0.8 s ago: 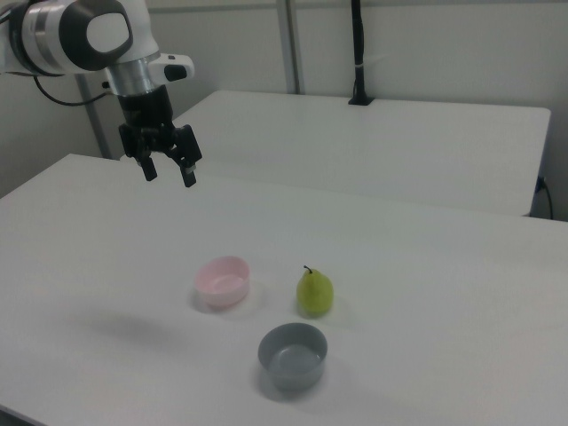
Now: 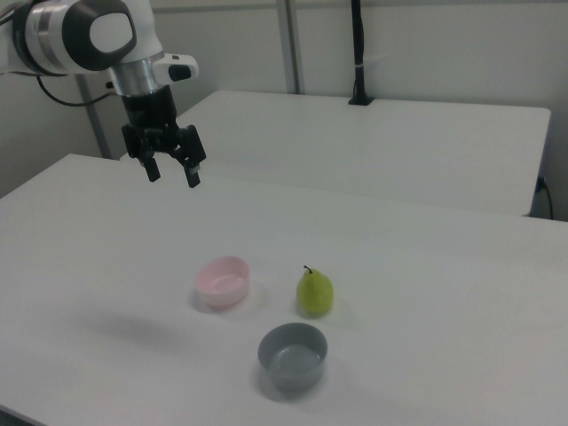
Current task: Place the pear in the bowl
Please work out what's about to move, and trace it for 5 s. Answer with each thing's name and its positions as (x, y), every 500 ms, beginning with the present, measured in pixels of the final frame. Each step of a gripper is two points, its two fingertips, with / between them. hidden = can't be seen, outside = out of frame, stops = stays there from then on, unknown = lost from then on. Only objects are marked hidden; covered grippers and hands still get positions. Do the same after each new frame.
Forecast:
green pear: (315, 292) (315, 292) (315, 292) (315, 292) (315, 292) (315, 292) (316, 292) (317, 291) (313, 271) (308, 245) (282, 219)
gripper: (194, 185)/(158, 179) (224, 187)/(184, 183) (291, 205)/(248, 201) (312, 226)/(268, 221) (323, 262)/(281, 255) (331, 283)/(290, 277) (336, 295)/(295, 290) (336, 295)/(298, 291) (333, 296)/(301, 292) (325, 257)/(293, 255) (313, 208)/(278, 206)

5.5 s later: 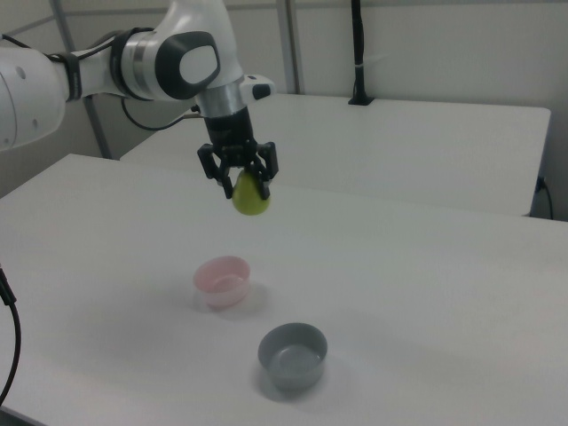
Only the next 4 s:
green pear: (250, 192) (231, 211) (212, 230) (209, 248) (218, 265) (222, 273) (222, 276) stops
gripper: (266, 198)/(234, 197) (215, 207)/(183, 207) (214, 229)/(182, 229) (229, 261)/(199, 260) (234, 270)/(204, 269) (235, 277)/(205, 276) (238, 273)/(201, 271) (236, 225)/(198, 224) (218, 185)/(181, 181)

